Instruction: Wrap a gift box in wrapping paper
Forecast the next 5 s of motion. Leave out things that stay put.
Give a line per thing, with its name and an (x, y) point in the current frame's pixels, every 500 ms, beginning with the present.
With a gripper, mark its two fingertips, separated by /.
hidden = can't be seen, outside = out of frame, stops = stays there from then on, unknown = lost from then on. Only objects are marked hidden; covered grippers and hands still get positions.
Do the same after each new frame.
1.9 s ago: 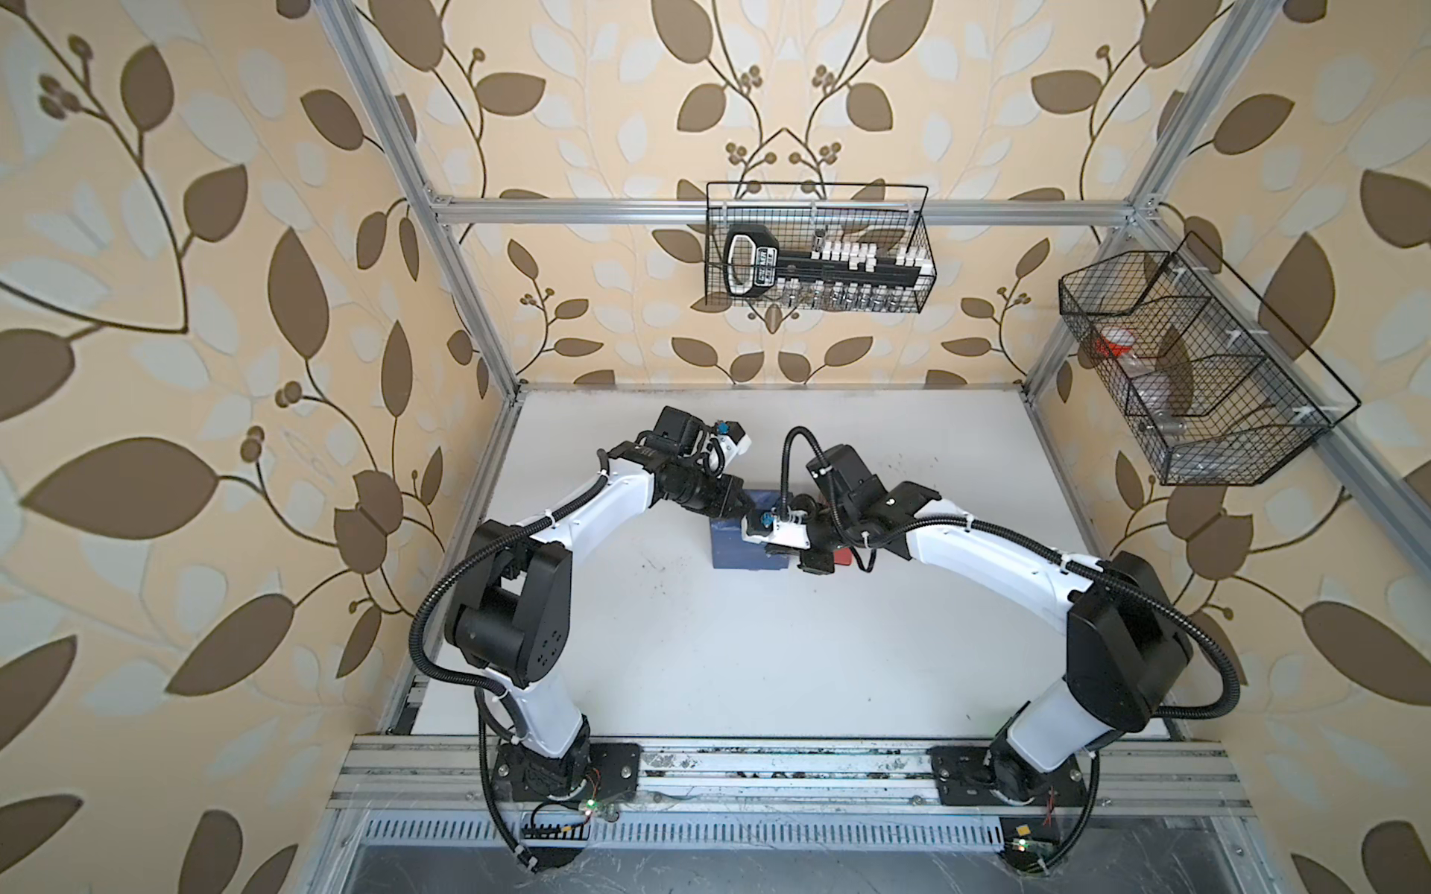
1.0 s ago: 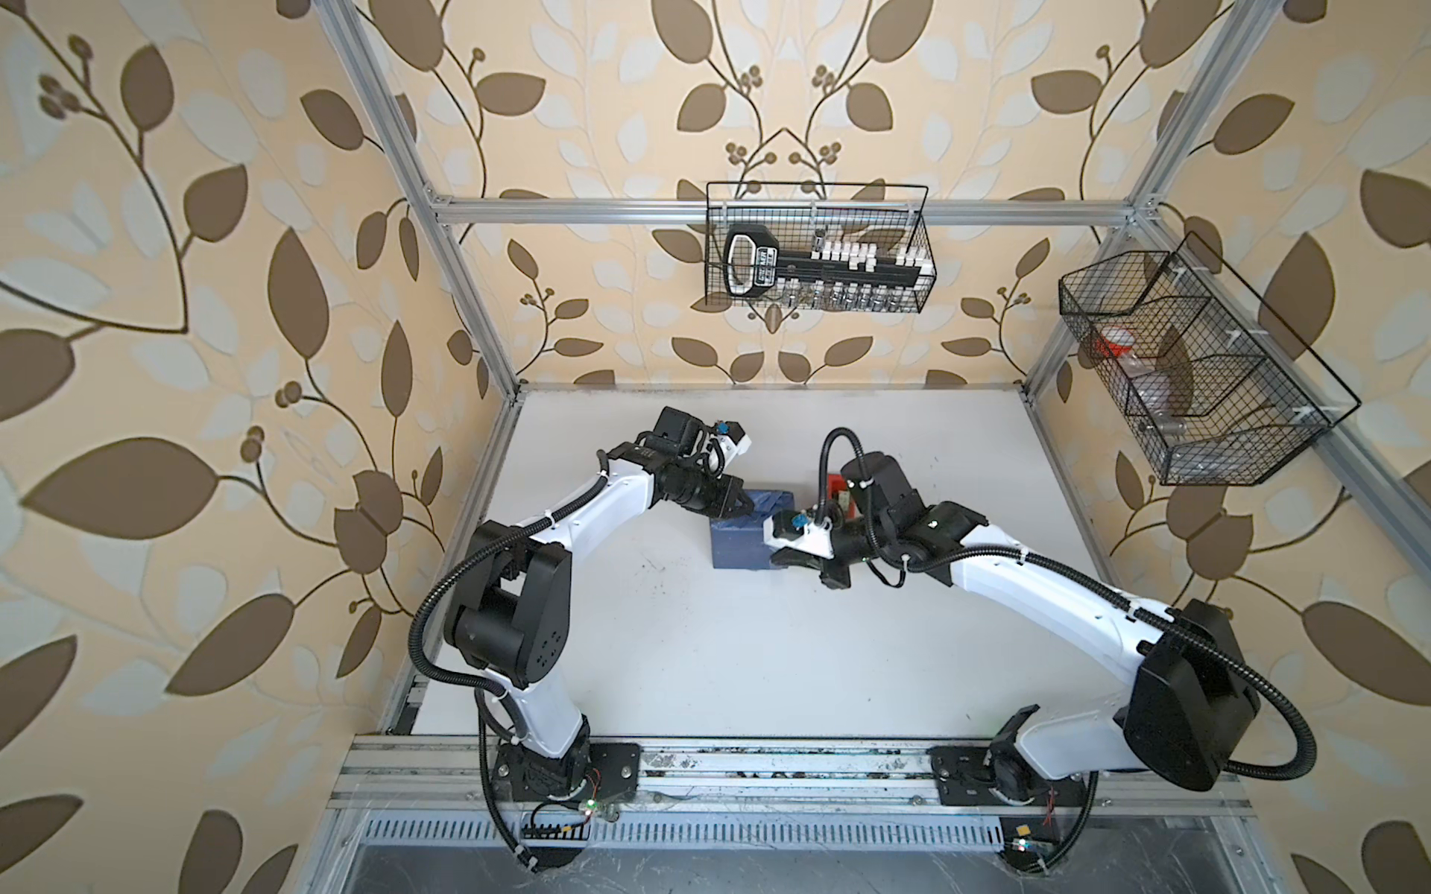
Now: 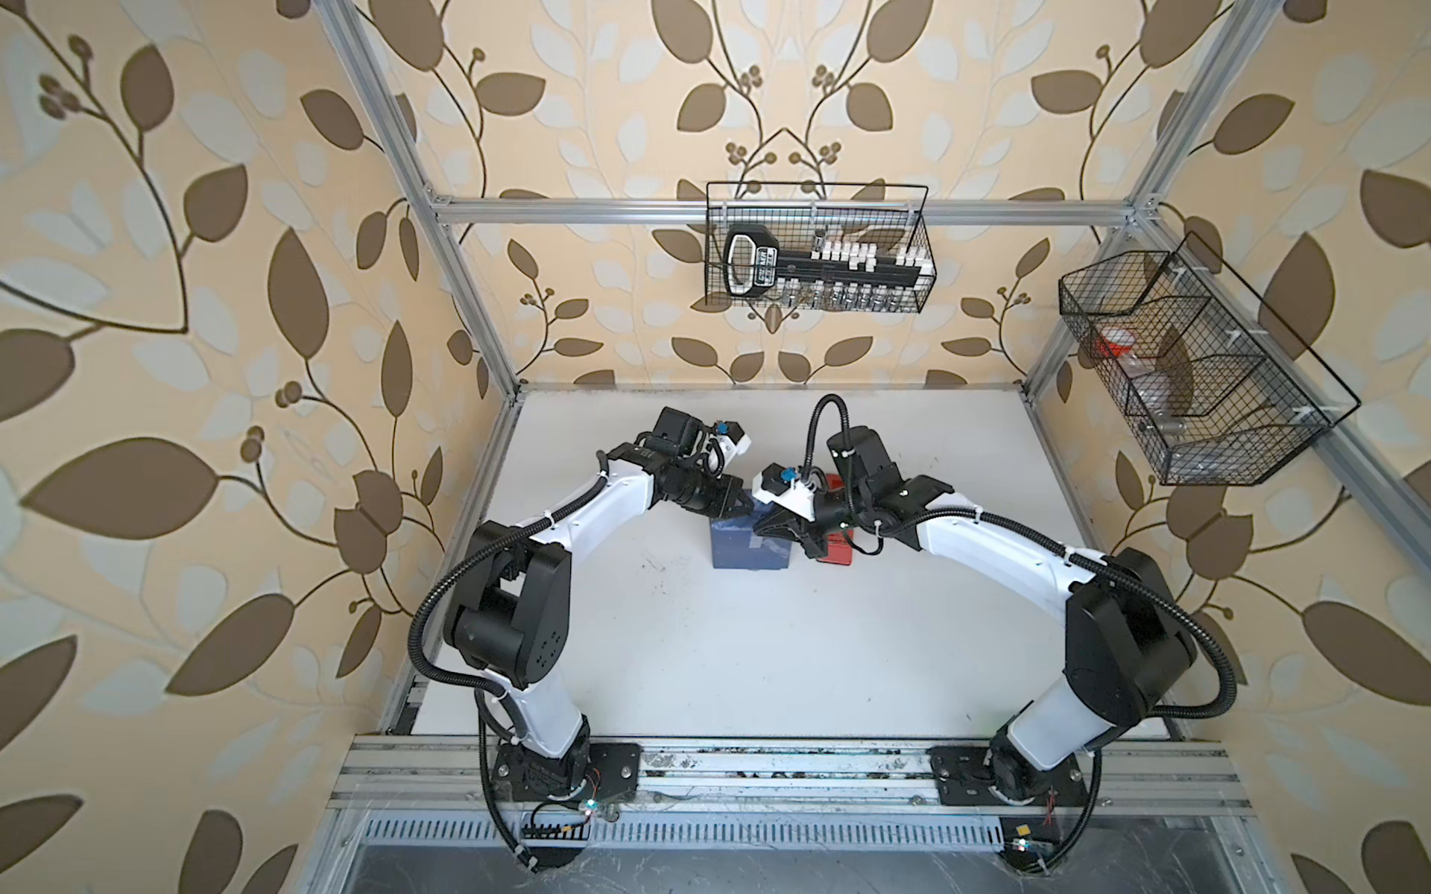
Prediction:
robot's right gripper: (756, 530)/(756, 529) (758, 509)/(758, 508) (754, 508)/(754, 507) (755, 503)/(755, 502) (758, 509)/(759, 508) (755, 505)/(755, 504) (753, 506)/(758, 492) (781, 459)/(782, 458) (756, 507)/(757, 507) stops

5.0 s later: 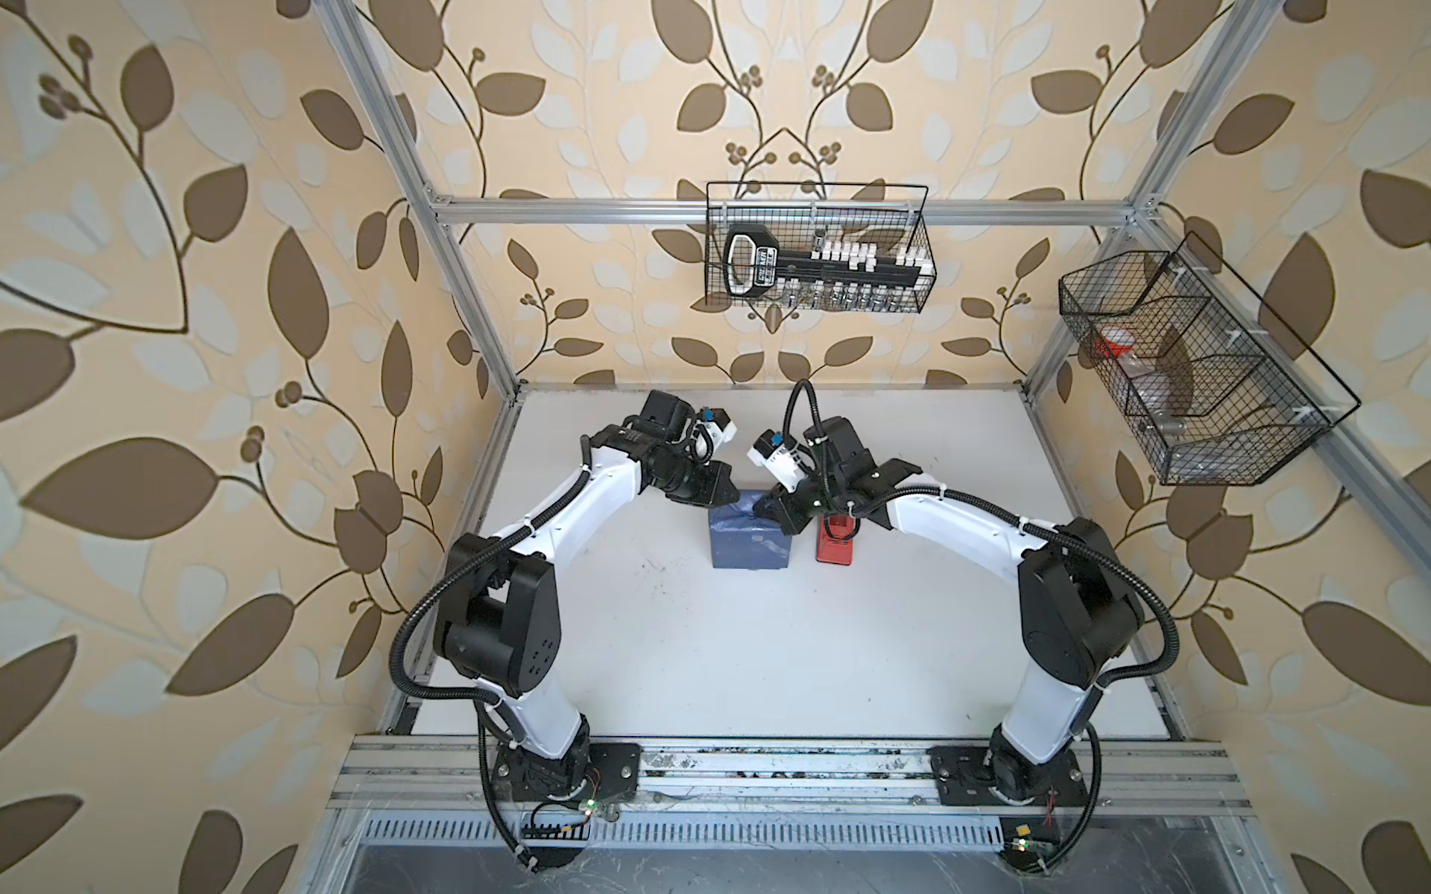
robot's left gripper: (733, 495)/(735, 495) (729, 496)/(730, 496) (731, 494)/(732, 494) (731, 494)/(732, 494) (723, 491)/(735, 493) (644, 467)/(670, 466) (631, 485)/(661, 483) (627, 482)/(662, 483) (680, 478)/(704, 520) (730, 499)/(728, 558) (743, 461)/(745, 517)
robot's right gripper: (755, 511)/(756, 511) (755, 511)/(756, 511) (749, 490)/(749, 490) (756, 507)/(757, 506) (759, 523)/(759, 523) (747, 553)/(747, 553) (752, 484)/(753, 483) (767, 462)/(767, 461) (797, 510)/(807, 498) (823, 551)/(841, 531) (844, 554)/(867, 532)

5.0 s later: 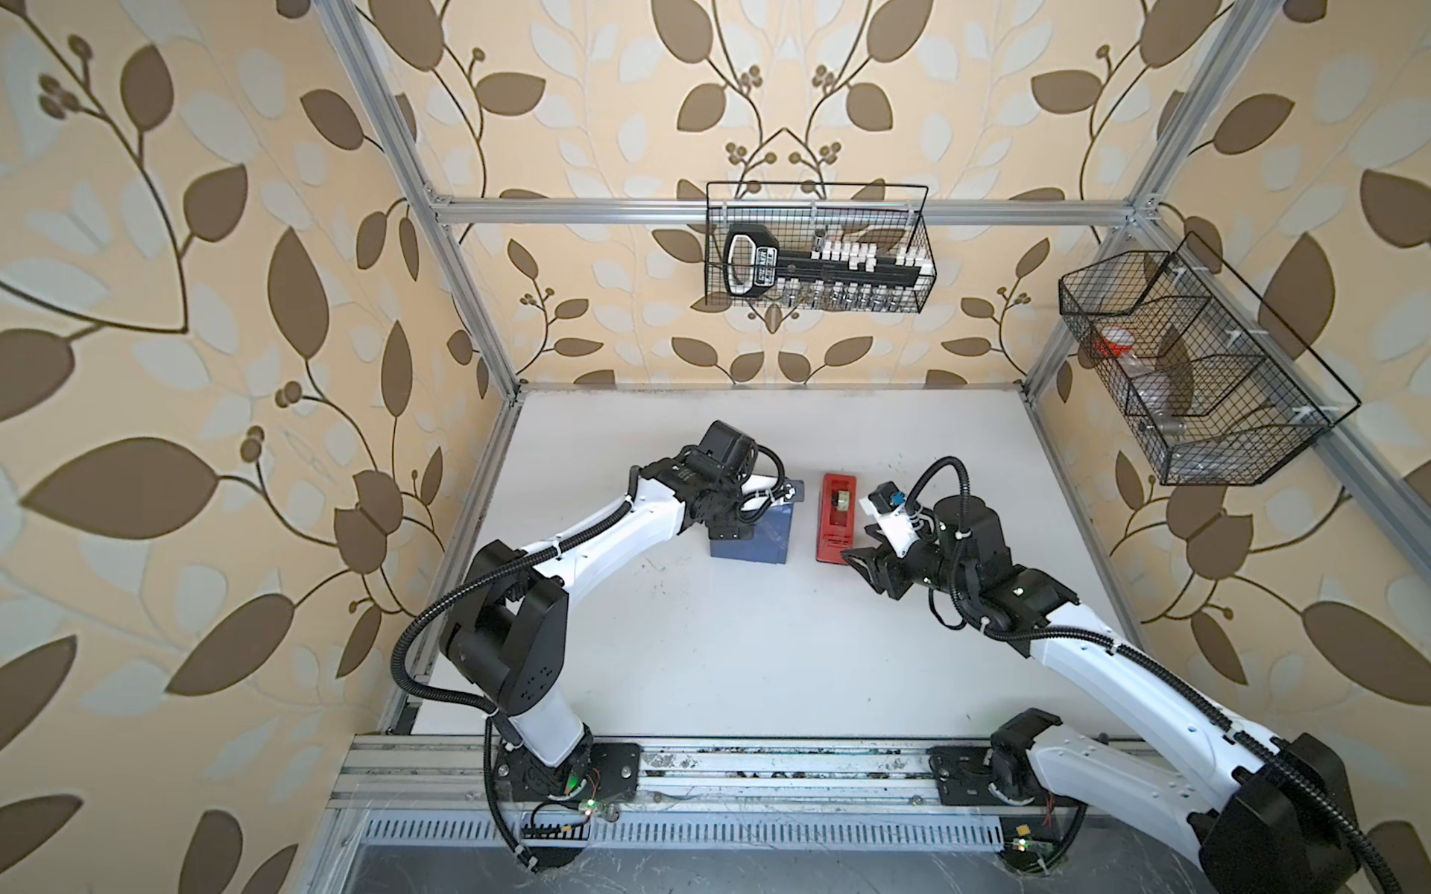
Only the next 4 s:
blue wrapped gift box: (751, 521) (751, 494) stops
robot's left gripper: (742, 463)/(744, 520) (748, 440)/(752, 494) (741, 427)/(752, 480) (588, 446)/(640, 468) (593, 518)/(644, 527) (564, 529)/(617, 523) (564, 525)/(616, 518) (580, 548)/(632, 548) (562, 525)/(615, 517)
robot's right gripper: (843, 554)/(866, 532) (854, 552)/(877, 531) (873, 535)/(911, 512) (921, 529)/(975, 524) (927, 522)/(981, 520) stops

